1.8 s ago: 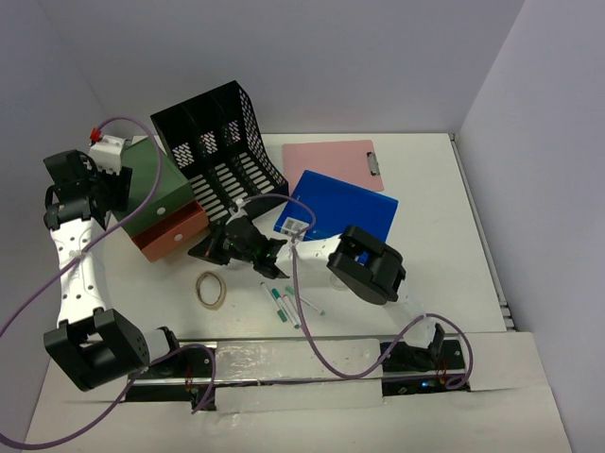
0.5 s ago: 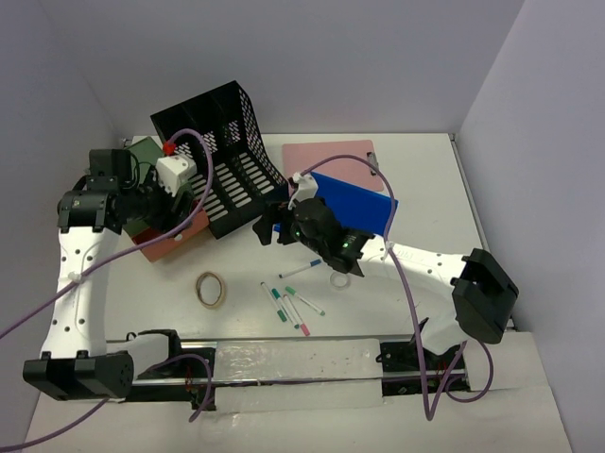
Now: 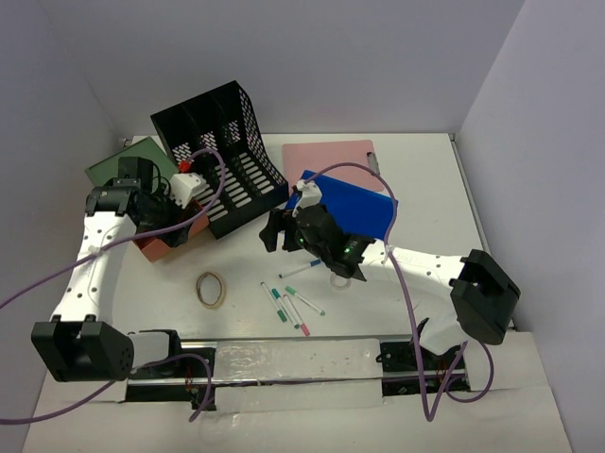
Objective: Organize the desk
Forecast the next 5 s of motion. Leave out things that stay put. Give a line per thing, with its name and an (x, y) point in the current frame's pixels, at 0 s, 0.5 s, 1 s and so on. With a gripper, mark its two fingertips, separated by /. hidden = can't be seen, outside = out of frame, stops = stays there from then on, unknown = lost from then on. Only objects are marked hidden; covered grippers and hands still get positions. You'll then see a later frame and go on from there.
orange drawer: (169, 230) (169, 230) (171, 233) (177, 240) stops
marker with light green cap: (305, 301) (305, 301) (305, 301) (305, 301) (305, 301) (305, 301) (305, 301) (305, 301) (296, 283) (279, 249) (193, 207)
robot's left gripper: (170, 227)/(187, 240) (167, 234)/(183, 247) (173, 238)/(181, 245) (178, 251)/(185, 260) (170, 224)/(185, 241) (165, 220)/(184, 236) (166, 226)/(185, 241) (165, 227)/(185, 242) (164, 227)/(184, 242) (163, 225)/(184, 238) (79, 188)/(117, 187)
robot's right gripper: (262, 233)/(287, 228) (264, 234)/(289, 230) (264, 234)/(290, 230) (267, 235)/(293, 231) (287, 228)/(317, 219) (288, 293)/(305, 274) (303, 312)/(314, 299) (305, 306)/(313, 298) (309, 302)/(311, 300) (303, 269)/(305, 267) (179, 189)/(180, 187)

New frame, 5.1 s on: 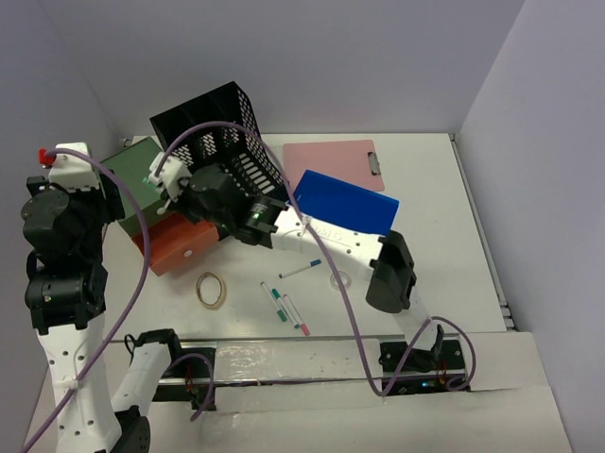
marker with blue cap: (300, 269) (300, 269) hidden hidden (300, 269) (300, 269) (300, 269) (299, 268) (298, 267) hidden (188, 229)
robot's left gripper: (69, 188)/(107, 184) (68, 190)/(106, 184) (73, 190)/(111, 185) (96, 174)/(132, 175) (258, 198)/(271, 214) (292, 238)/(305, 258) (298, 261)/(308, 281) (302, 268)/(302, 269) (297, 250)/(297, 250) (222, 186)/(222, 186) (185, 222)/(185, 222)
robot's right gripper: (170, 200)/(171, 198) (165, 229)/(165, 226) (171, 240)/(173, 224) (204, 230)/(217, 208) (326, 208)/(350, 203) (355, 205)/(381, 206) (357, 209)/(383, 210) (360, 210)/(386, 210) (362, 209)/(388, 210) (359, 209)/(385, 210) (348, 215)/(371, 214)

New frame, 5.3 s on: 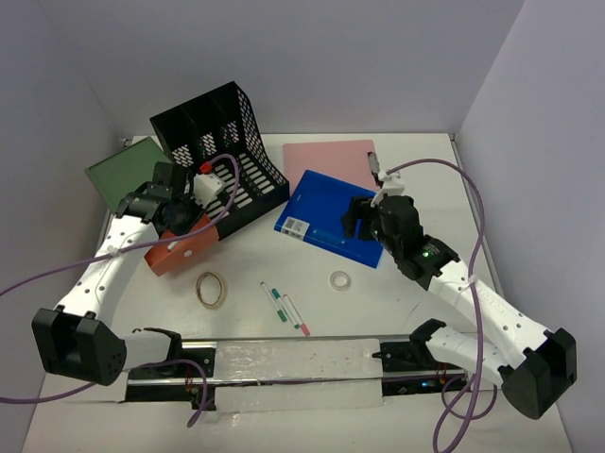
marker with pink cap: (297, 315) (297, 315) (297, 315) (299, 313) (307, 305) (296, 250) (266, 212) (244, 205) (221, 216) (197, 229) hidden
robot's left gripper: (180, 222)/(188, 228) (170, 208)/(190, 223) (165, 212)/(187, 227) (164, 212)/(186, 227) (165, 212)/(187, 227) (188, 210)/(208, 225) (230, 213)/(242, 233) (242, 212)/(250, 226) (243, 211)/(243, 211) (197, 208)/(197, 208) (168, 231)/(176, 238)
robot's right gripper: (342, 218)/(364, 216) (300, 277)/(316, 267) (292, 309)/(303, 299) (294, 311)/(303, 304) (304, 298)/(304, 298) (296, 253)/(296, 253) (265, 193)/(265, 193) (244, 197)/(244, 197) (236, 199)/(236, 199) (255, 214)/(267, 211) (261, 230)/(274, 226)

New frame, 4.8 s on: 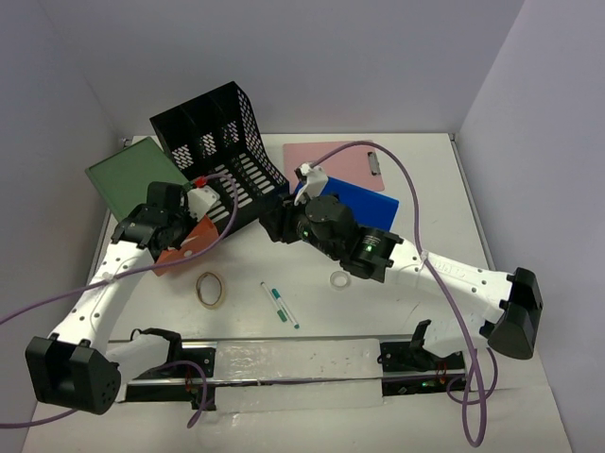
marker with teal cap: (285, 309) (285, 309) (285, 309) (286, 307) (288, 305) (281, 279) (267, 231) (245, 208) (226, 204) (210, 205) hidden
robot's left gripper: (177, 232)/(177, 232) (164, 225)/(179, 238) (164, 213)/(182, 226) (166, 216)/(184, 229) (167, 217)/(185, 230) (168, 218)/(186, 231) (187, 215)/(204, 229) (218, 216)/(232, 235) (229, 215)/(241, 229) (216, 211)/(217, 211) (168, 238)/(169, 239)
robot's right gripper: (261, 218)/(273, 215) (267, 256)/(279, 252) (271, 300)/(278, 294) (278, 302)/(283, 299) (283, 304)/(287, 301) (292, 293)/(294, 292) (277, 222)/(279, 222) (238, 202)/(240, 202) (224, 201)/(226, 201) (220, 206)/(227, 205) (252, 246)/(269, 241)

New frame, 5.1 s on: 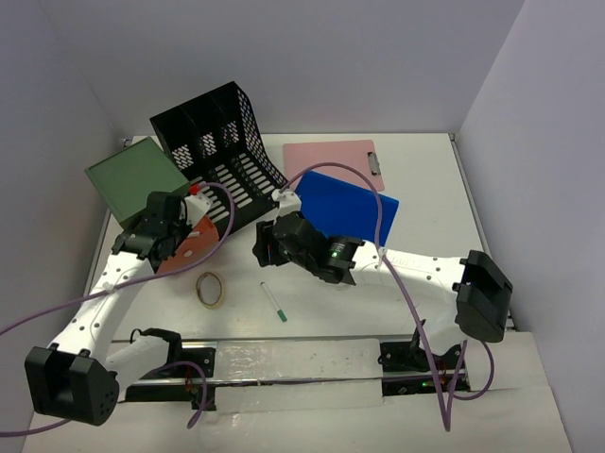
marker with dark green cap: (273, 302) (273, 302) (271, 301) (218, 248) hidden hidden hidden (187, 231) (187, 231) (187, 231) (184, 227)
robot's left gripper: (165, 236)/(166, 237) (154, 224)/(170, 236) (149, 215)/(169, 227) (104, 214)/(139, 222) (67, 216)/(111, 214) (60, 210)/(105, 207) (65, 209)/(110, 206) (87, 208)/(129, 207) (99, 200)/(138, 200) (95, 201)/(133, 199) (93, 201)/(130, 198)
robot's right gripper: (254, 250)/(271, 244) (266, 301)/(281, 290) (271, 303)/(272, 302) (240, 273)/(241, 272) (178, 218)/(178, 218) (178, 222)/(178, 221) (173, 234)/(173, 214) (183, 244)/(199, 223) (183, 264)/(202, 248) (187, 264)/(203, 256) (188, 255)/(196, 253)

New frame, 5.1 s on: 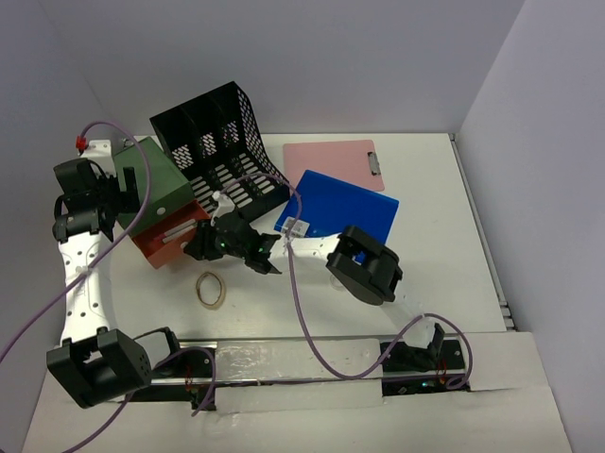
orange drawer: (173, 235) (168, 227) stops
robot's left gripper: (93, 200)/(130, 197) (94, 199)/(131, 196) (94, 198)/(132, 196) (100, 201)/(137, 200) (127, 192)/(158, 199) (201, 245)/(215, 266) (178, 245)/(184, 264) (179, 239)/(183, 253) (175, 240)/(179, 252) (177, 242)/(179, 250) (175, 236)/(177, 243)
robot's right gripper: (185, 250)/(193, 248) (170, 229)/(179, 228) (169, 224)/(182, 224) (172, 227)/(187, 224) (192, 232)/(206, 223) (273, 217)/(292, 212) (283, 227)/(302, 222) (284, 228)/(302, 223) stops

